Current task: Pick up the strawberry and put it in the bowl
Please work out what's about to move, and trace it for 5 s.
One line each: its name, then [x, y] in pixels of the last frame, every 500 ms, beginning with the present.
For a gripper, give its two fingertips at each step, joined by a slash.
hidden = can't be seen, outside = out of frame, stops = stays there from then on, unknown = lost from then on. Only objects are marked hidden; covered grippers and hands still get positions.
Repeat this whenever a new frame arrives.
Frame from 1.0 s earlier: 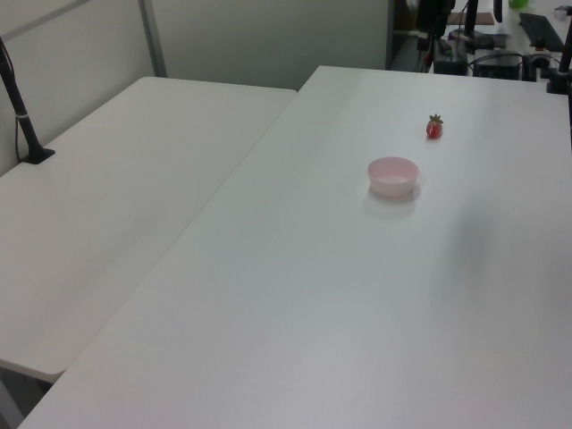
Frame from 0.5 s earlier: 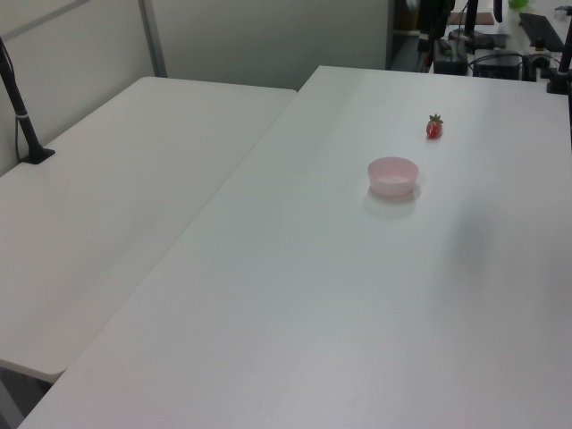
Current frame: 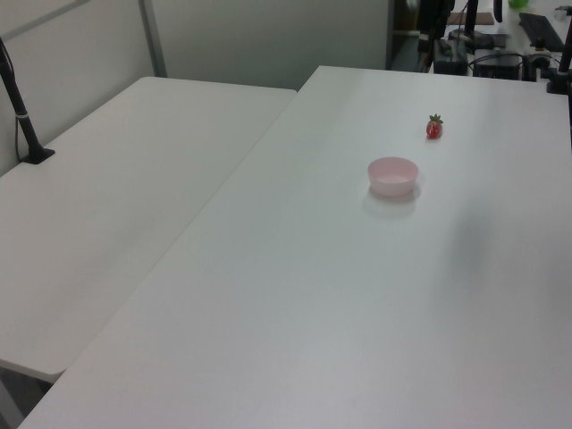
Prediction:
red strawberry: [434, 128] [434, 128] [434, 128] [434, 128] [434, 128] [434, 128] [427, 129] [413, 129] [388, 153] [393, 166] [399, 174]
gripper: [438, 38]/[424, 53] [439, 35]/[428, 50] [459, 28]/[451, 46] [475, 61]/[458, 74] [474, 102]/[451, 111] [447, 122]/[418, 125] [437, 136]/[418, 138] [415, 134]/[403, 136] [390, 161]/[380, 166] [399, 169]/[388, 176] [411, 121]/[388, 136]

